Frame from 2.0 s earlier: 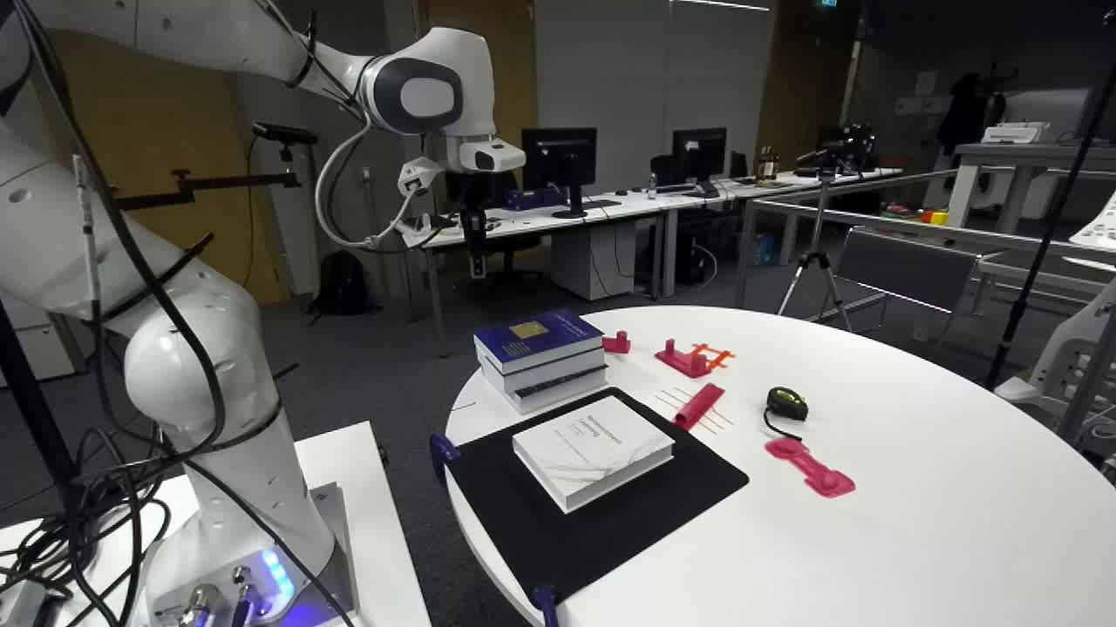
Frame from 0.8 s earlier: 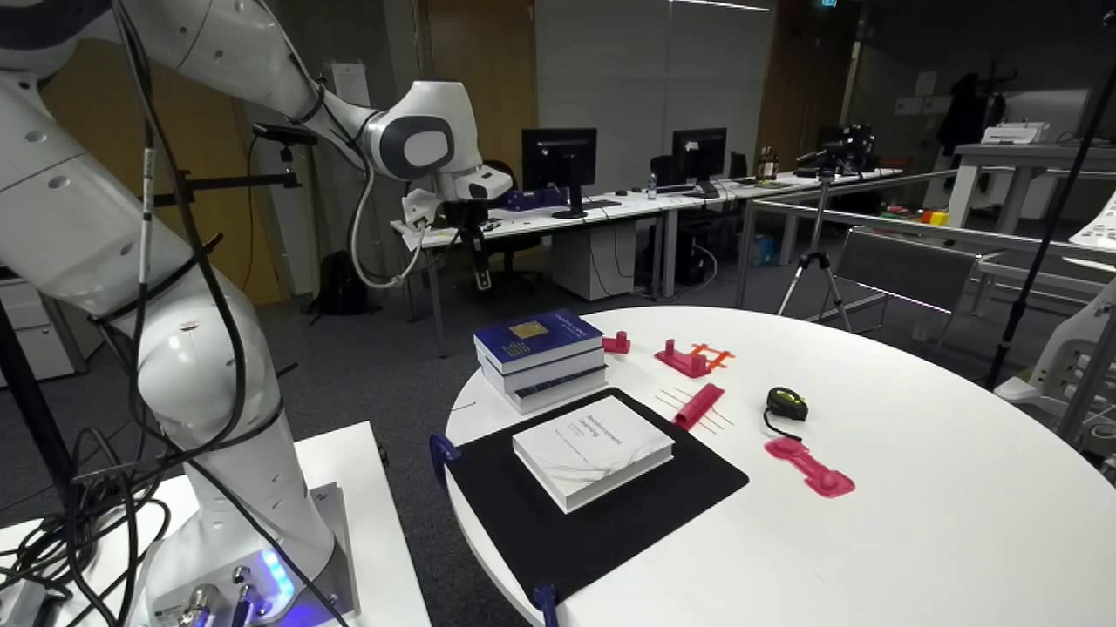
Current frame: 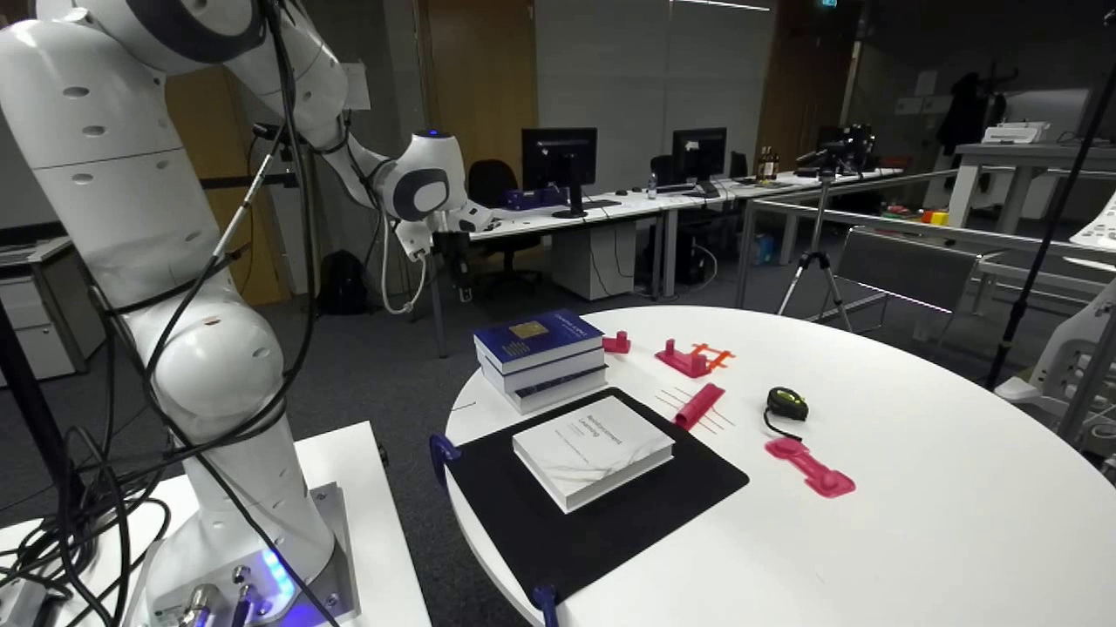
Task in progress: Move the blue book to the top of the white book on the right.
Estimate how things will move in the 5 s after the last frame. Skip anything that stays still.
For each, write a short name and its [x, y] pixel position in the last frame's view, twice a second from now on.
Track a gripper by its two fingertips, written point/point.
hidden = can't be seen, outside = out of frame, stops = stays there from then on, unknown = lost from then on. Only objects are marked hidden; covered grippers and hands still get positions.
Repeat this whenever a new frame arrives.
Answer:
gripper: [468, 298]/[456, 278] [479, 290]/[462, 276] [479, 286]/[460, 274] [485, 286]/[468, 272] [497, 287]/[479, 273] [497, 312]/[480, 296] [493, 321]/[475, 306] [501, 320]/[482, 305] [511, 317]/[493, 302] stops

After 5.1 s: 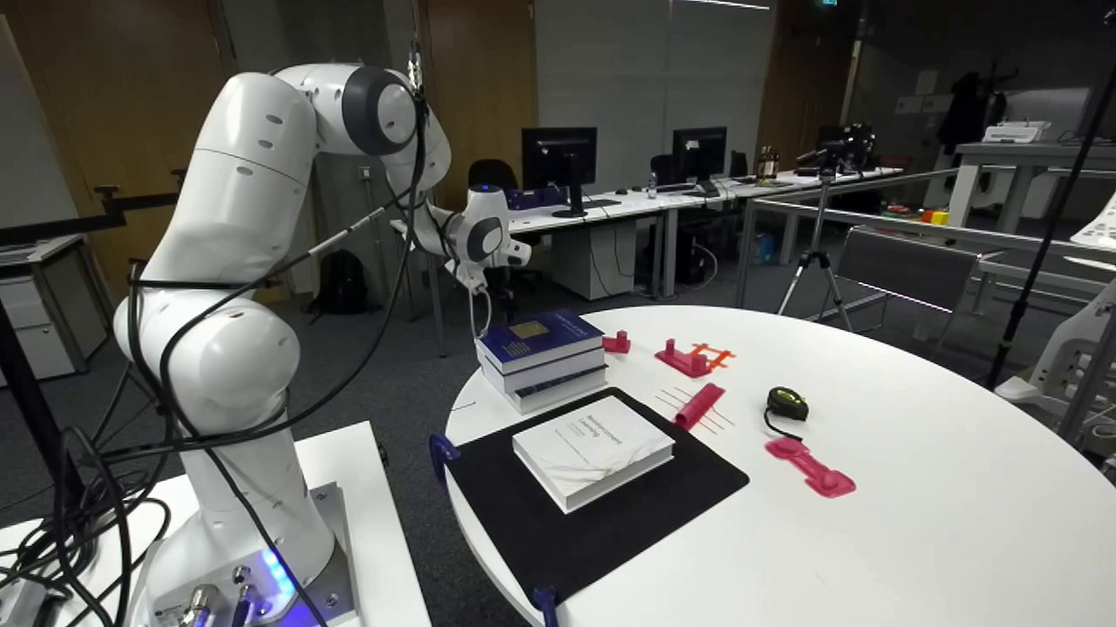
gripper: [510, 320]/[493, 305] [523, 317]/[508, 301] [539, 319]/[525, 303] [521, 316]/[505, 301] [512, 318]/[497, 303] [523, 320]/[510, 304] [531, 321]/[520, 305] [532, 324]/[522, 309] [526, 326]/[519, 312] [501, 298]/[492, 283] [498, 262]/[487, 249]

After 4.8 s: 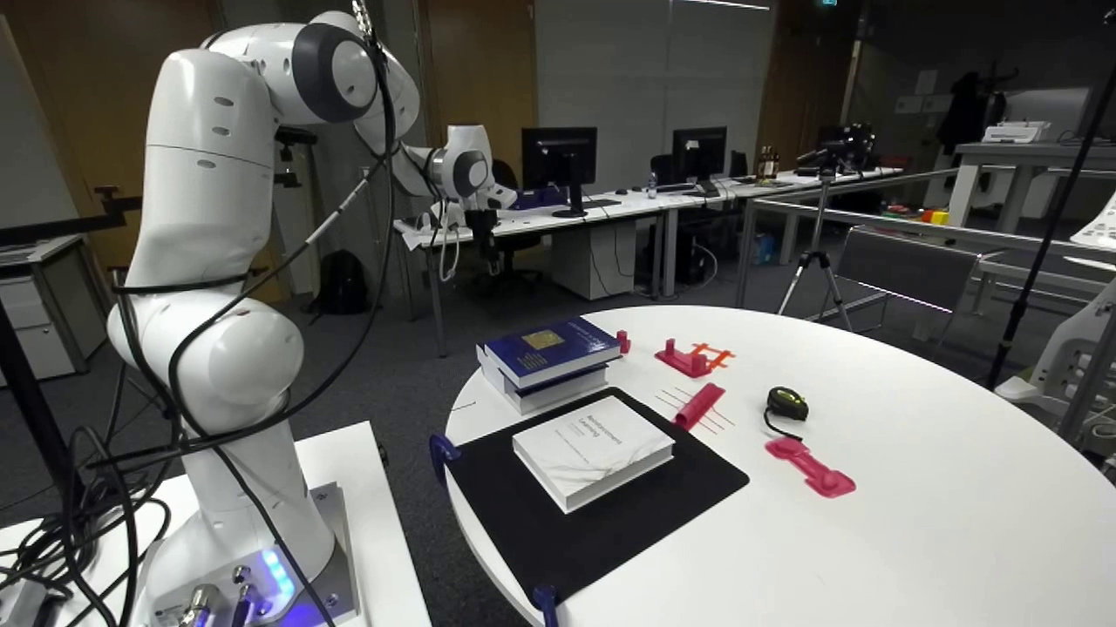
gripper: [496, 273]/[486, 259] [506, 249]/[495, 238] [532, 237]/[519, 231] [568, 238]/[549, 229] [570, 238]/[552, 228] [567, 247]/[550, 235] [577, 260]/[561, 245] [597, 280]/[573, 259] [609, 296]/[586, 271] [614, 326]/[593, 298] [614, 327]/[593, 300]

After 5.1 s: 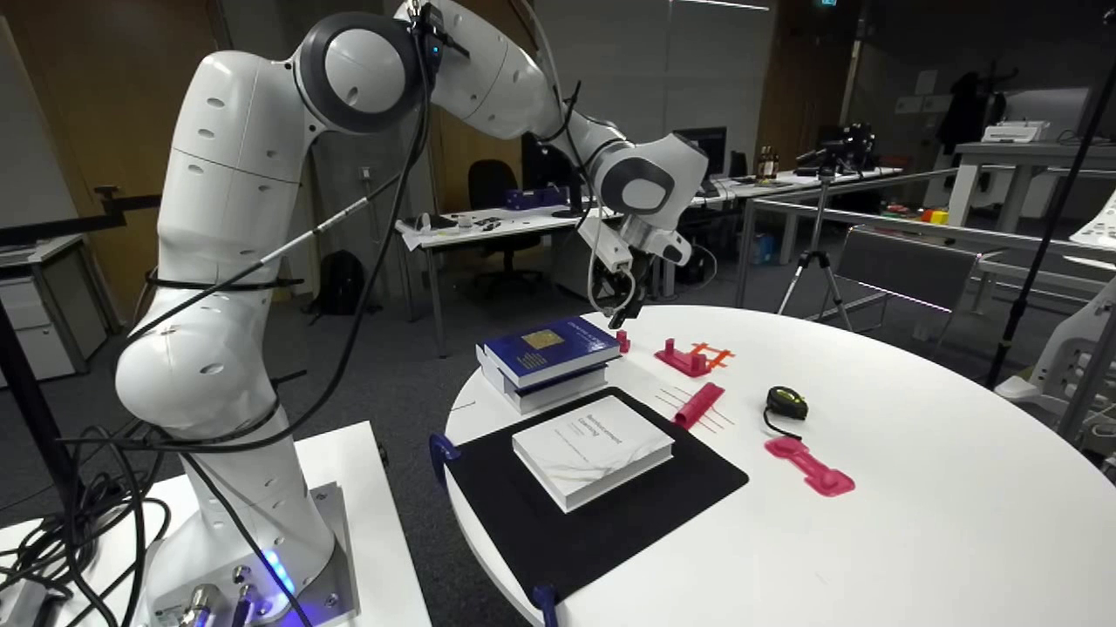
gripper: [614, 329]/[593, 301] [621, 360]/[602, 329] [594, 374]/[579, 341] [592, 373]/[577, 339] [592, 370]/[576, 335] [587, 360]/[572, 319] [585, 368]/[572, 328] [579, 380]/[565, 342] stops

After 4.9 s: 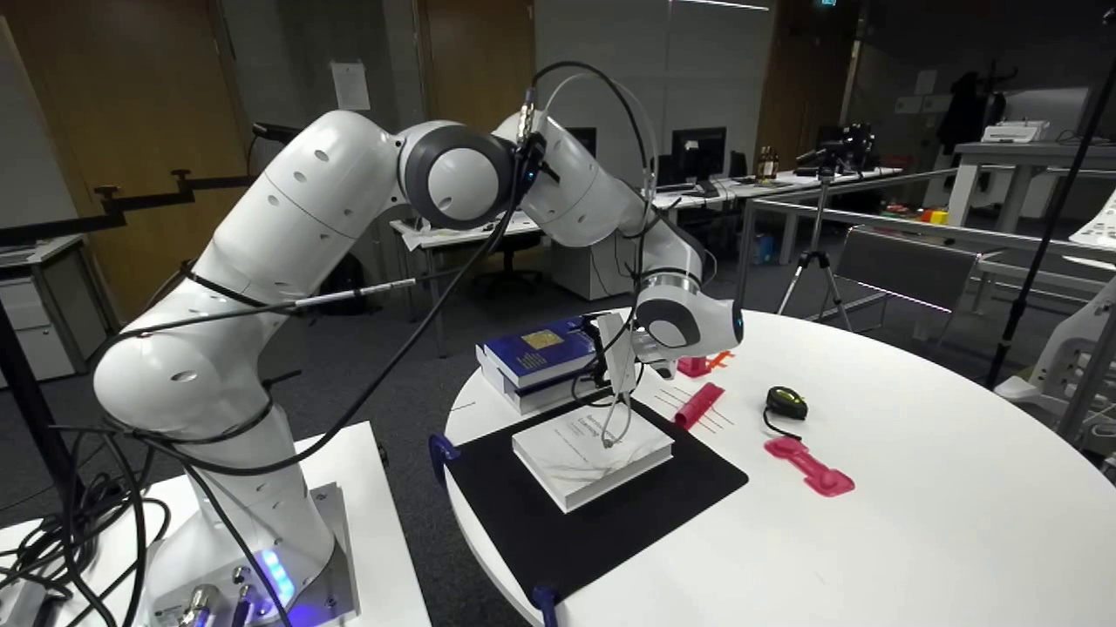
blue book: [553, 350] [553, 350] [553, 350] [553, 350] [551, 348] [551, 346] [548, 340] [543, 330] stops
gripper: [579, 378]/[569, 337] [579, 386]/[569, 346] [577, 381]/[567, 343] [573, 375]/[566, 348] [573, 370]/[567, 347] [573, 367]/[567, 345] [572, 353]/[565, 331] [563, 334]/[555, 312] [561, 337]/[552, 311] [554, 336]/[549, 319] [552, 338]/[547, 321]

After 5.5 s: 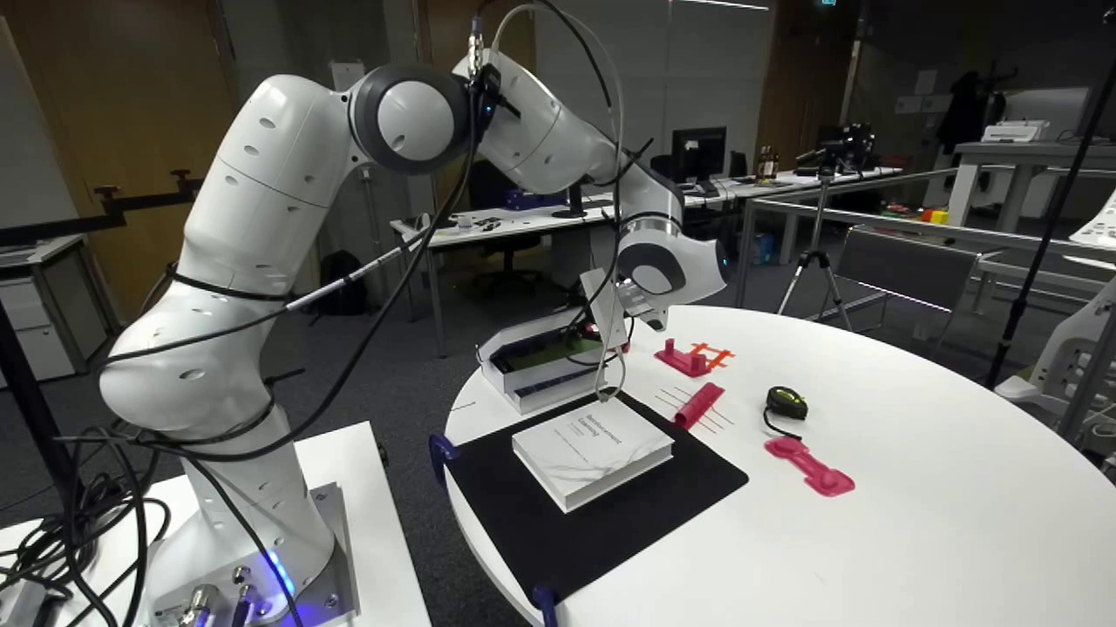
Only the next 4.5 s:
blue book: [542, 327] [548, 331] [549, 331] [555, 332] [562, 337] [568, 346] [571, 360] [571, 374] [572, 387] [574, 390]
gripper: [562, 332]/[557, 315] [574, 332]/[568, 315] [569, 336]/[563, 318] [574, 335]/[568, 317] [585, 338]/[579, 318] [593, 348]/[587, 328] [605, 360]/[598, 339] [600, 376]/[593, 355] [606, 387]/[598, 366] [607, 395]/[599, 374]

